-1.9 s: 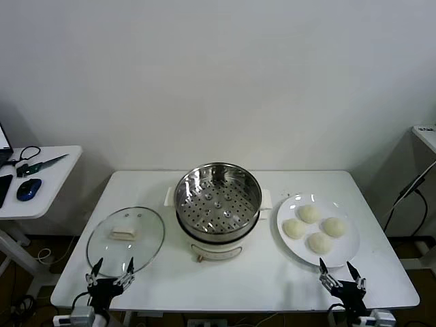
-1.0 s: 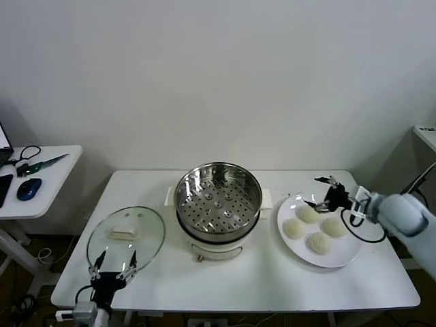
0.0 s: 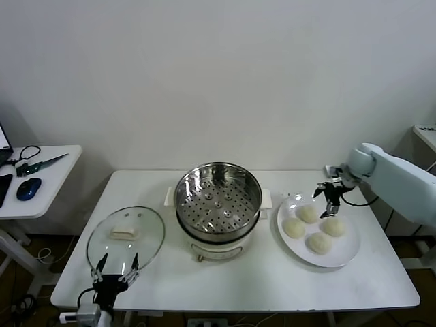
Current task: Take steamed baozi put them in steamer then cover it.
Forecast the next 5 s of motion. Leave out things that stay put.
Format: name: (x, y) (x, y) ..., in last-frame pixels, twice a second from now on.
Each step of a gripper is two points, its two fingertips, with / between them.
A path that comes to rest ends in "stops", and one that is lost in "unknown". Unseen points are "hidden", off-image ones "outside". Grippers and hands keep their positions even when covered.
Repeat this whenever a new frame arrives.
white steamed baozi: (309, 213) (309, 209) (308, 205) (292, 199) (253, 189) (221, 183) (218, 186) stops
robot's right gripper: (312, 198)/(318, 219) (308, 202)/(312, 222) (307, 201)/(311, 217) (279, 156)/(289, 172) (221, 166)/(241, 174) (211, 182)/(230, 185) (209, 182)/(228, 184) (216, 167)/(240, 173) (281, 160)/(298, 180) (300, 201)/(307, 225) (298, 212)/(301, 235)

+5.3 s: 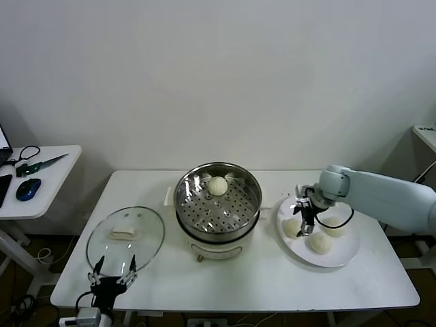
white steamed baozi: (294, 228) (274, 204) (253, 180) (233, 164) (216, 181) (198, 198) (194, 202) stops
white steamed baozi: (320, 243) (320, 243) (320, 243) (320, 243) (320, 243) (320, 243) (320, 243) (320, 243) (320, 243) (321, 243) (308, 228)
robot's right gripper: (295, 214)/(298, 236) (295, 214)/(296, 230) (282, 162)/(285, 179) (216, 159)/(218, 178) (199, 184)/(200, 202) (195, 189)/(196, 208) (218, 170)/(223, 194) (308, 186)/(317, 211) (322, 219)/(329, 244) (322, 228)/(327, 252) (321, 232)/(325, 252)

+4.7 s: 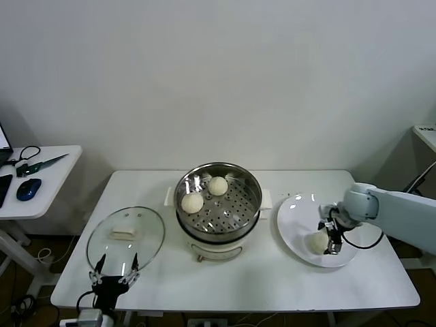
white steamed baozi: (322, 243) (299, 218) (276, 194) (253, 180) (231, 206) (217, 221) stops
robot's right gripper: (320, 230)/(325, 254) (318, 228)/(323, 247) (291, 173)/(303, 192) (233, 178)/(255, 187) (214, 210)/(236, 214) (205, 220)/(228, 223) (221, 184)/(247, 192) (303, 164)/(322, 185) (335, 196)/(345, 220) (338, 211)/(344, 233) (336, 216)/(339, 233)

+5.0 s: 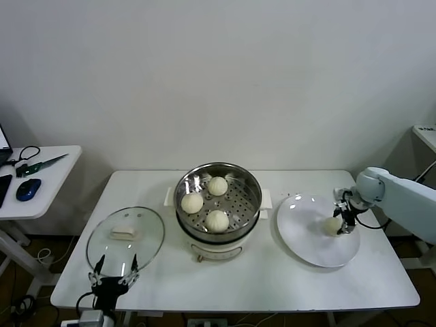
white steamed baozi: (334, 226) (319, 195) (285, 176) (244, 183) (239, 198) (239, 204) stops
robot's left gripper: (103, 256)/(134, 255) (105, 255)/(136, 253) (105, 252)/(136, 251) (102, 251)/(133, 250) (102, 250)/(133, 249) (100, 252)/(132, 250) (99, 249)/(131, 248) (97, 240)/(129, 240) (94, 232)/(127, 234) (87, 230)/(116, 238) (104, 230)/(117, 244)
robot's right gripper: (336, 216)/(339, 233) (328, 193)/(332, 210) (279, 155)/(285, 174) (241, 175)/(247, 193) (240, 190)/(246, 208) (236, 185)/(243, 209) (242, 147)/(241, 172) (292, 121)/(275, 141) (329, 156)/(305, 167) (356, 232)/(329, 236) (357, 253)/(329, 253)

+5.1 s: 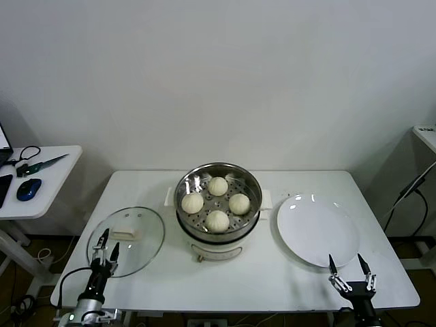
glass lid with white handle: (126, 242) (126, 242) (126, 241) (126, 240) (123, 236) (118, 211) (145, 195) (189, 187) (216, 191) (222, 195) (219, 198)
robot's left gripper: (106, 230)/(117, 243) (112, 223)/(118, 237) (113, 218)/(118, 231) (119, 222)/(121, 227) (118, 223)/(119, 225) (97, 198)/(98, 199) (128, 173)/(129, 174) (182, 165)/(182, 167) (216, 169)/(216, 171) (218, 173)/(218, 174) (214, 175)/(215, 176)
robot's right gripper: (358, 255)/(329, 254) (360, 261)/(331, 260) (359, 265)/(329, 263) (357, 267)/(327, 265) (356, 267)/(327, 266) (356, 265)/(326, 263) (355, 259)/(325, 257) (356, 258)/(326, 256) (360, 257)/(330, 255) stops

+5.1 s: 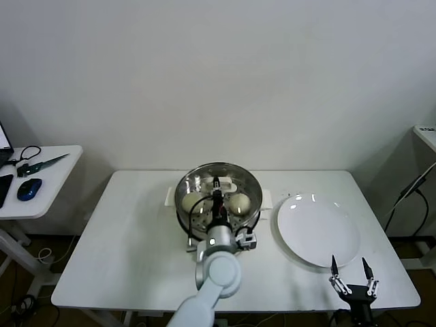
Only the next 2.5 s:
robot's left gripper: (215, 176)/(215, 177) (214, 176)/(215, 179) (213, 174)/(218, 189) (176, 177)/(200, 194) (113, 216)/(145, 220) (109, 238)/(139, 238)
robot's right gripper: (363, 258)/(332, 255) (362, 258)/(332, 255) (360, 255)/(330, 251) (351, 251)/(322, 250) (342, 249)/(314, 250) (339, 249)/(311, 250)

